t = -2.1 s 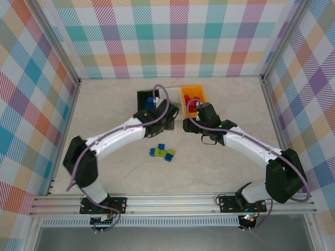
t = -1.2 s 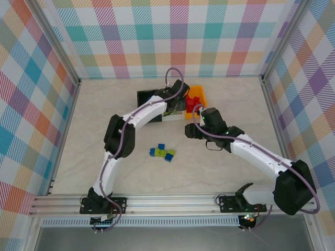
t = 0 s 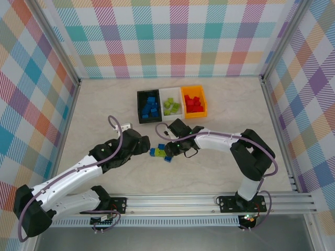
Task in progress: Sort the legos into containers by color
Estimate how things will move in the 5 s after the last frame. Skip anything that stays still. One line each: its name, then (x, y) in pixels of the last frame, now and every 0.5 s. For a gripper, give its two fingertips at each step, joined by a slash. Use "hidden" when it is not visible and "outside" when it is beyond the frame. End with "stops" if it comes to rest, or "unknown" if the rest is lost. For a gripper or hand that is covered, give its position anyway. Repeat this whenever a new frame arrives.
robot's left gripper: (125, 144)/(145, 140) (125, 144)/(145, 141) (125, 144)/(145, 141) (125, 148)/(145, 144) (128, 152)/(147, 149) (123, 149)/(142, 145) (120, 149)/(140, 145) (120, 149)/(140, 145) (121, 149)/(141, 146) (119, 149)/(138, 144) (117, 152)/(137, 147)
robot's right gripper: (167, 153)/(173, 150) (168, 153)/(175, 150) (171, 151)/(175, 150) (171, 104)/(175, 103) (165, 100)/(173, 100) (164, 129)/(174, 125) (163, 163)/(174, 156) (165, 163)/(174, 156) (167, 161)/(171, 157) (149, 127)/(154, 124) (143, 103)/(151, 101)

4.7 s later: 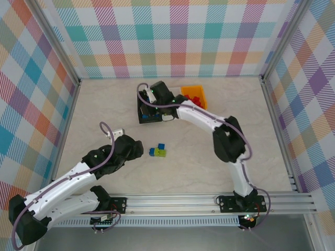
blue lego brick: (161, 147) (161, 147) (161, 148) (161, 154) (162, 166) stops
blue lego brick: (152, 152) (152, 152) (152, 152) (152, 152) (152, 152) hidden hidden hidden (150, 115) stops
green lego brick: (157, 152) (157, 152) (156, 153) (155, 159) (153, 168) (153, 168) (153, 168) (153, 168) (153, 168) hidden hidden
green lego brick: (162, 153) (162, 153) (163, 154) (165, 159) (169, 168) stops
robot's left gripper: (118, 150)/(137, 145) (117, 152)/(136, 147) (117, 151)/(136, 146) (118, 151)/(138, 147) (120, 151)/(140, 147) (112, 150)/(132, 145) (110, 150)/(130, 145) (111, 151)/(131, 145) (118, 153)/(138, 149) (132, 156)/(150, 154) (144, 164)/(157, 166)
robot's right gripper: (144, 110)/(149, 108) (143, 105)/(152, 103) (156, 138)/(164, 132) (157, 154)/(164, 147) (155, 157)/(164, 148) (148, 156)/(157, 148) (149, 153)/(155, 149) (151, 140)/(156, 137) (143, 104)/(151, 101) (148, 103)/(159, 100) (167, 122)/(178, 120)

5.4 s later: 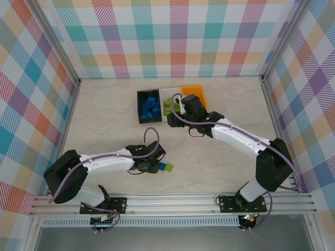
blue lego brick: (162, 166) (162, 166) (162, 166) hidden hidden hidden hidden hidden (143, 107) stops
robot's left gripper: (148, 166)/(155, 167) (162, 125)/(168, 125) (173, 99)/(178, 99) (164, 105)/(182, 105) (123, 131)/(143, 127) (111, 147)/(129, 139) (110, 146)/(128, 138) (111, 148)/(129, 140) (121, 151)/(139, 146) (148, 154)/(166, 157) (164, 163)/(176, 169)
robot's right gripper: (170, 118)/(181, 116) (183, 126)/(194, 124) (189, 132)/(200, 131) (179, 149)/(190, 145) (155, 163)/(163, 155) (159, 170)/(165, 161) (159, 163)/(163, 158) (144, 107)/(149, 104) (142, 102)/(152, 100) (165, 114)/(176, 112) (186, 127)/(198, 125)

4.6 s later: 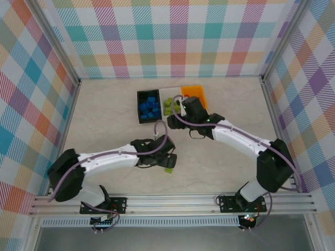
green lego brick: (169, 169) hidden hidden hidden hidden hidden (176, 108) stops
robot's left gripper: (153, 155)/(171, 160) (164, 164)/(174, 169) (166, 162)/(172, 165) (171, 101)/(176, 100) (169, 99)/(178, 99) (158, 100)/(177, 98) (123, 112)/(143, 111) (100, 127)/(119, 124) stops
robot's right gripper: (170, 120)/(181, 118) (188, 126)/(200, 125) (193, 124)/(205, 123) (197, 129)/(209, 129) (198, 131)/(210, 132) (199, 127)/(217, 129) (207, 124)/(227, 128) (214, 123)/(234, 125) (226, 122)/(245, 123) (222, 122)/(239, 122) (221, 122)/(238, 122)

